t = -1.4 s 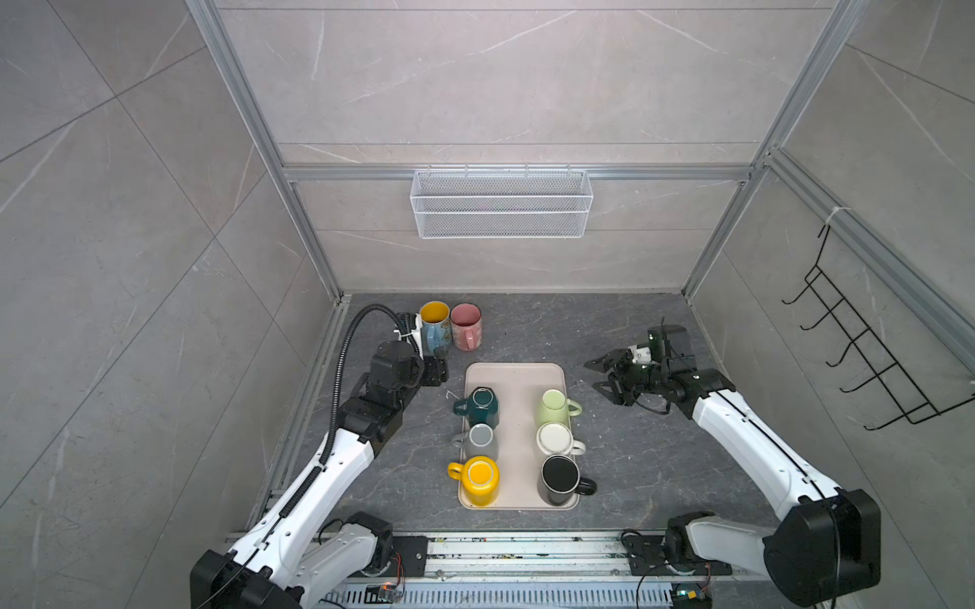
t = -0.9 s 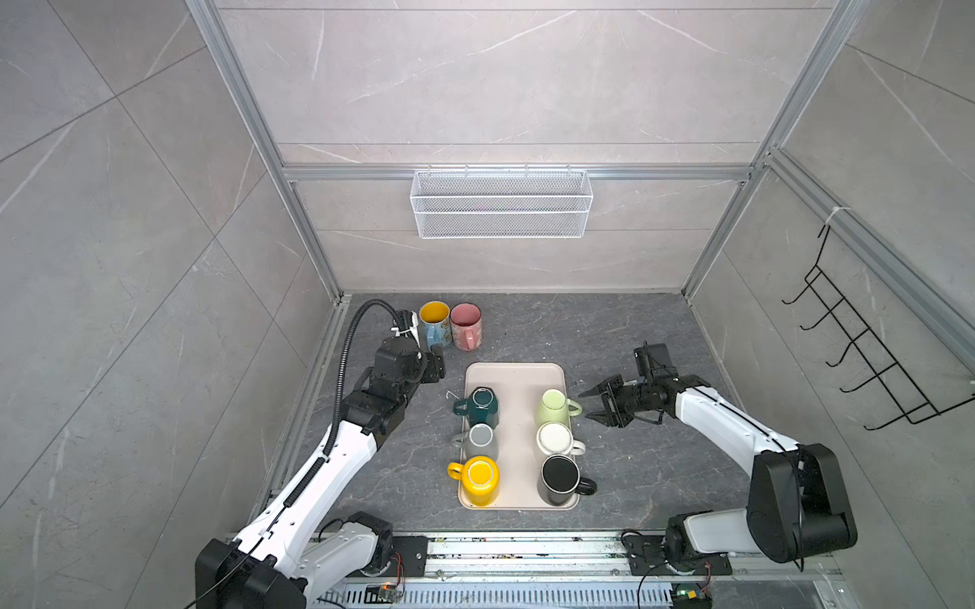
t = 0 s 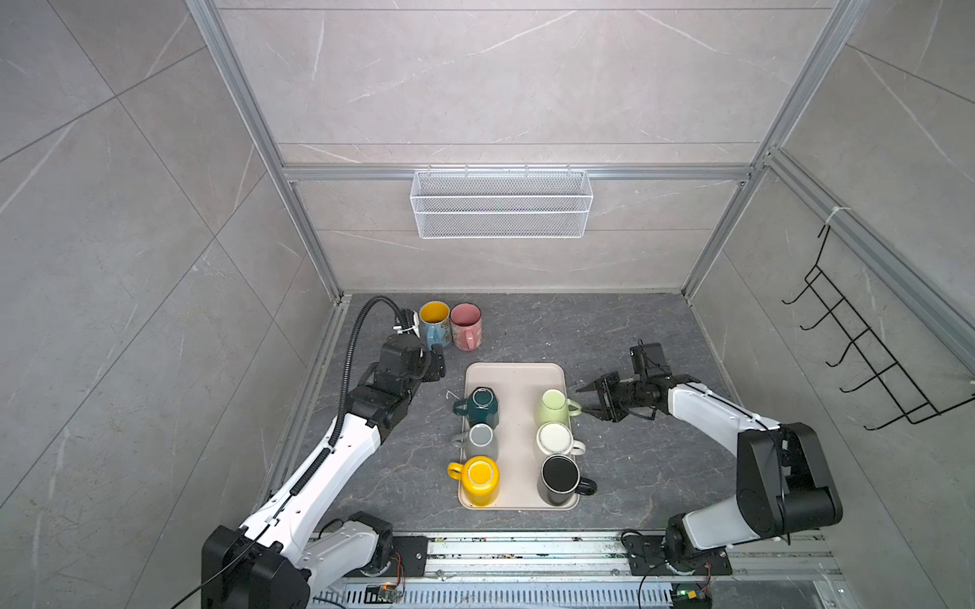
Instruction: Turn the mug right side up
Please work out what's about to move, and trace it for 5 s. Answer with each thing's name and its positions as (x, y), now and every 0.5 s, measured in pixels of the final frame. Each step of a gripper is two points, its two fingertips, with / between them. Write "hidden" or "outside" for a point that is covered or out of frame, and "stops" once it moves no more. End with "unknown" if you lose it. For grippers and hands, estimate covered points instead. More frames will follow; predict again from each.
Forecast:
light green mug: (554, 408) (553, 408) (551, 408) (550, 406) (548, 393) (534, 381) (516, 366) (513, 366) (513, 357) stops
left gripper: (445, 355)/(431, 352) (444, 355)/(431, 352) (444, 355)/(430, 352) (444, 355)/(430, 352) (444, 354)/(431, 351) (447, 350)/(433, 347) (454, 338)/(443, 330) (467, 348)/(459, 334) (461, 372)/(459, 357) (477, 373)/(476, 358) (487, 370)/(486, 357)
right gripper: (576, 390)/(582, 410) (571, 391)/(575, 406) (566, 392)/(569, 403) (560, 389)/(562, 397) (547, 370)/(551, 378) (524, 356)/(529, 363) (502, 362)/(507, 365) (494, 382)/(501, 380) (492, 379)/(500, 376) stops

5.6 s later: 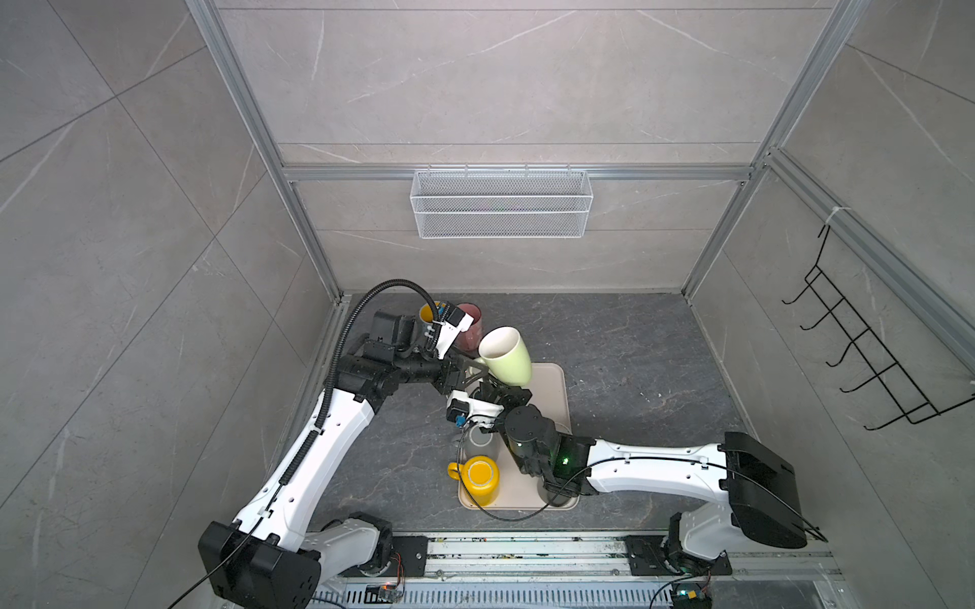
light green mug: (504, 356) (501, 353) (500, 350) (498, 340) (495, 329) stops
left gripper: (484, 368)/(483, 359) (483, 367)/(481, 361) (484, 366)/(483, 360) (485, 357)/(483, 352) (486, 344)/(482, 339) (490, 335)/(485, 331) (494, 335)/(488, 332) stops
right gripper: (484, 381)/(509, 384) (483, 379)/(515, 387) (485, 377)/(517, 387) (502, 374)/(529, 381) (528, 371)/(549, 372) (541, 370)/(555, 373) (541, 371)/(548, 388) stops

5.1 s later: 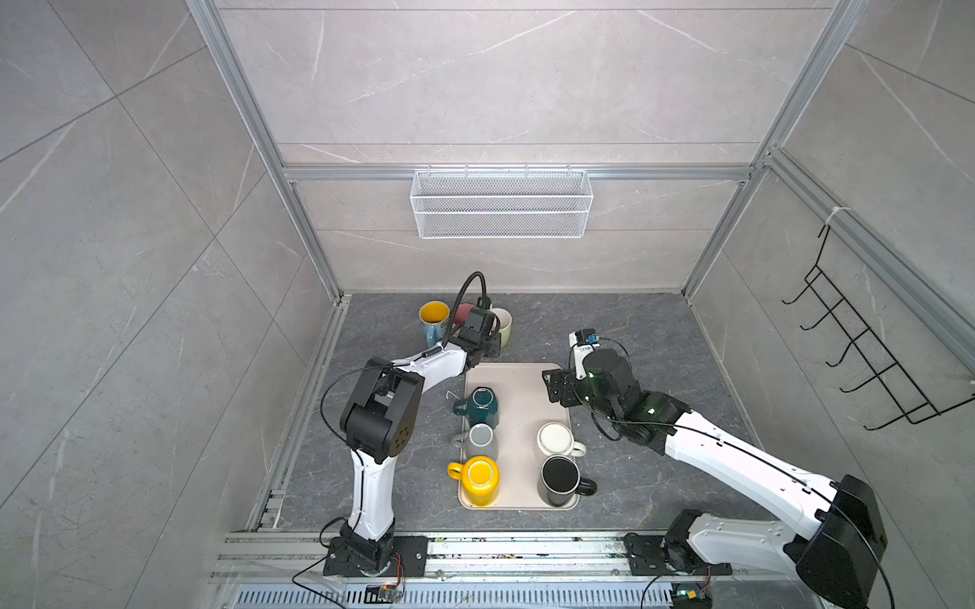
left gripper: (497, 341)/(483, 336) (498, 343)/(483, 338) (506, 338)/(489, 334) (470, 354)/(454, 347) (454, 389)/(445, 379) (458, 408)/(453, 395) (465, 409)/(462, 399) (467, 407)/(464, 401) (473, 404)/(471, 398) (478, 393)/(477, 387) (474, 377)/(472, 372)

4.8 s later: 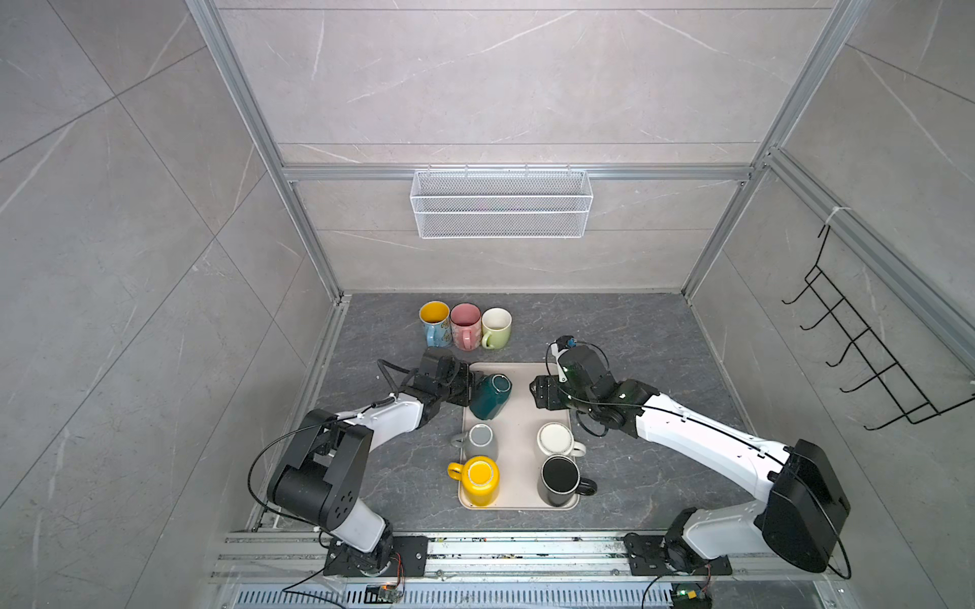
dark teal mug: (489, 396) (475, 382) (482, 379) (482, 369) (478, 353) (486, 347) (493, 347) (499, 348) (503, 349) (510, 347) (525, 347)
left gripper: (478, 385)/(478, 379) (469, 368)/(465, 364) (483, 369)/(477, 365) (493, 369)/(487, 365) (499, 363)/(493, 361) (508, 362)/(502, 361) (515, 368)/(507, 367) (518, 373)/(499, 373) (519, 375)/(491, 377) (514, 370)/(484, 377) (497, 356)/(472, 369)
right gripper: (530, 384)/(536, 399) (530, 384)/(536, 399) (532, 385)/(538, 400) (533, 379)/(540, 395) (534, 364)/(544, 382) (533, 352)/(545, 371) (522, 352)/(536, 368) (518, 356)/(529, 368) (519, 359)/(526, 367) (526, 357)/(530, 364) (540, 356)/(544, 362)

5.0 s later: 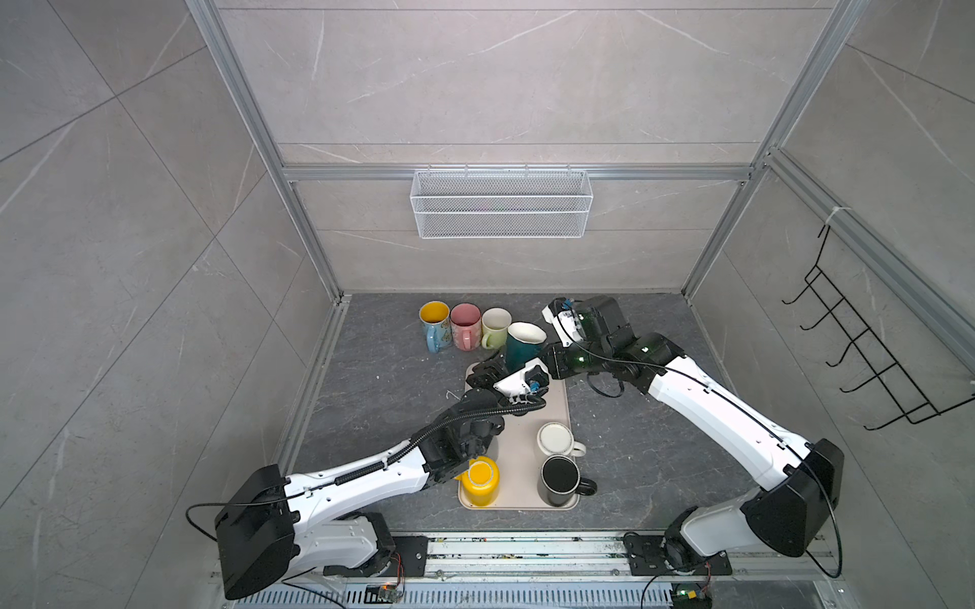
left gripper: (498, 356)/(472, 370) (487, 356)/(467, 358) (475, 353)/(459, 346) (460, 354)/(448, 340) (457, 353)/(445, 338) (453, 353)/(441, 338) (450, 356)/(437, 341) (448, 356)/(436, 341) (446, 361)/(434, 345) stops
right gripper: (539, 356)/(544, 362) (546, 354)/(551, 359) (545, 350)/(551, 351) (536, 348)/(542, 345) (529, 343)/(535, 340) (526, 344)/(532, 341) (524, 344)/(530, 341) (523, 344)/(530, 341) (520, 344)/(532, 340) stops

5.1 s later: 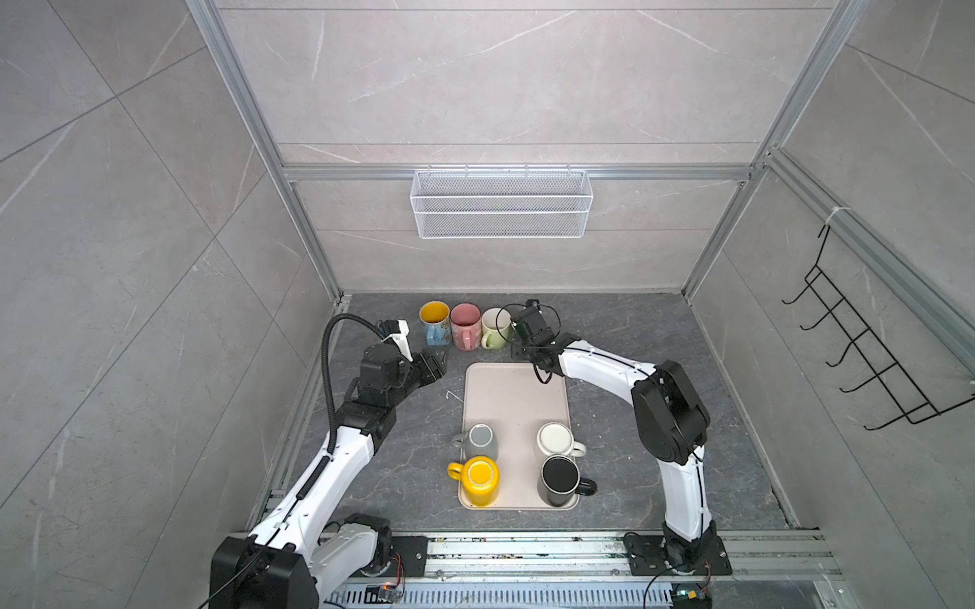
white mug: (556, 442) (556, 442) (556, 442) (556, 442) (556, 442) (556, 442) (554, 442) (553, 442) (548, 438) (545, 437) (542, 428)
right gripper: (513, 346)/(530, 340) (513, 350)/(530, 344) (536, 362)/(551, 356) (578, 422)/(593, 410) (589, 436)/(601, 448) (588, 437)/(594, 465) (580, 429)/(580, 457) (574, 428)/(573, 446) (564, 422)/(568, 434) (559, 418)/(563, 427) (552, 405)/(556, 413)

